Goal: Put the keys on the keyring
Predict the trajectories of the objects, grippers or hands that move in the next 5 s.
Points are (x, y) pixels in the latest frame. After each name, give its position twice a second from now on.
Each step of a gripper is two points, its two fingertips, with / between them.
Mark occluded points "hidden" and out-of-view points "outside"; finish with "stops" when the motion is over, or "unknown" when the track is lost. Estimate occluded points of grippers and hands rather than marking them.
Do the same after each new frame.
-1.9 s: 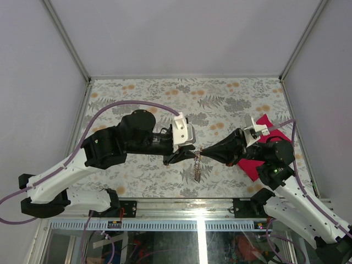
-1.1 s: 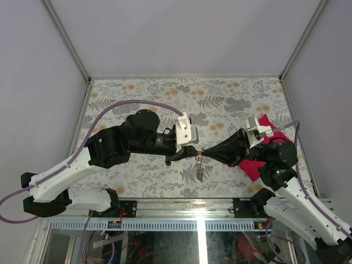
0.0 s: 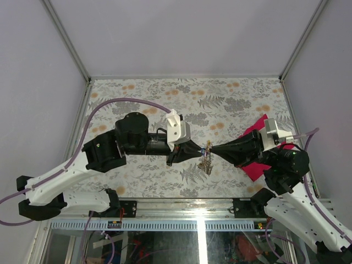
large metal keyring with tagged keys: (207, 157) (208, 160) (211, 160) (211, 161) (204, 163) (197, 165) (196, 166) (197, 167) (200, 167) (202, 169) (201, 170)
robot's left gripper: (202, 151)/(202, 154) (204, 147)/(205, 152) (209, 150)/(210, 154) (210, 153)/(210, 153) (206, 152)/(206, 152) (196, 157)/(196, 157) (196, 160)/(196, 160) (196, 161)/(196, 161) (196, 160)/(197, 162) (193, 162)/(194, 165) (198, 159)/(198, 162)
robot's right gripper: (211, 149)/(211, 149) (211, 149)/(211, 149) (210, 150)/(210, 150) (211, 152)/(211, 150) (211, 155)/(212, 149) (207, 158)/(208, 153) (201, 161)/(200, 155) (199, 160)/(198, 157) (200, 159)/(200, 159) (204, 159)/(204, 159) (206, 159)/(206, 159)

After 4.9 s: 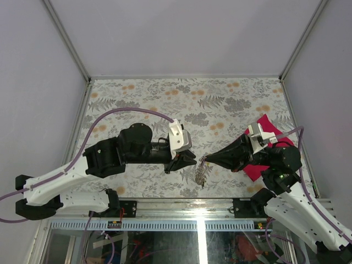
large metal keyring with tagged keys: (201, 170) (203, 168) (205, 166) (208, 165) (211, 161) (211, 161) (210, 162) (210, 164) (208, 168) (204, 168) (202, 168)
robot's left gripper: (197, 159)/(197, 162) (203, 159)/(203, 162) (203, 161)/(203, 161) (206, 157)/(206, 157) (210, 155)/(210, 155) (206, 153)/(206, 157) (208, 151)/(209, 156) (211, 154)/(211, 155) (211, 158)/(211, 158) (204, 160)/(204, 160) (200, 161)/(200, 161)
robot's right gripper: (206, 159)/(206, 159) (206, 159)/(206, 159) (207, 158)/(207, 158) (210, 153)/(210, 153) (213, 149)/(213, 149) (215, 149)/(215, 149) (214, 152)/(214, 152) (212, 152)/(212, 152) (215, 156)/(214, 151) (209, 163)/(209, 157) (204, 163)/(203, 158)

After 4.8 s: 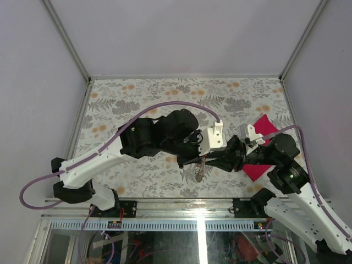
large metal keyring with tagged keys: (201, 168) (202, 169) (202, 170) (204, 170) (207, 159) (211, 150) (216, 142) (215, 147) (214, 144) (196, 141) (157, 138)
robot's left gripper: (201, 161)/(201, 161) (200, 161)/(200, 161) (200, 160)/(200, 160) (191, 154)/(192, 157) (197, 151)/(199, 156) (202, 137)/(212, 156) (205, 133)/(218, 149) (213, 136)/(218, 141) (214, 140)/(216, 141) (194, 137)/(196, 138) (146, 126)/(147, 125)
robot's right gripper: (206, 163)/(205, 157) (202, 162)/(202, 158) (203, 160)/(203, 160) (207, 160)/(207, 160) (209, 151)/(209, 151) (212, 140)/(212, 140) (217, 132)/(217, 132) (217, 131)/(217, 131) (217, 132)/(218, 132) (222, 134)/(230, 129) (225, 137)/(233, 132)

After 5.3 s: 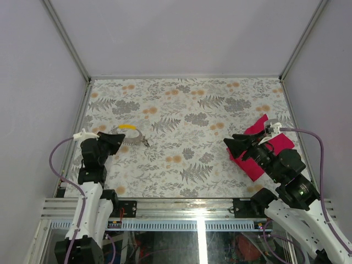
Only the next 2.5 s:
large metal keyring with tagged keys: (130, 136) (127, 147) (125, 145) stops
robot's left gripper: (124, 134)/(124, 133) (116, 147)/(116, 144) (108, 150)/(111, 134) (99, 139)/(108, 123) (122, 132)/(140, 127) (113, 135)/(132, 130)
robot's right gripper: (225, 139)/(233, 135) (224, 141)/(232, 138) (229, 143)/(238, 141) (231, 147)/(249, 147) (233, 154)/(251, 151) (241, 154)/(259, 151)

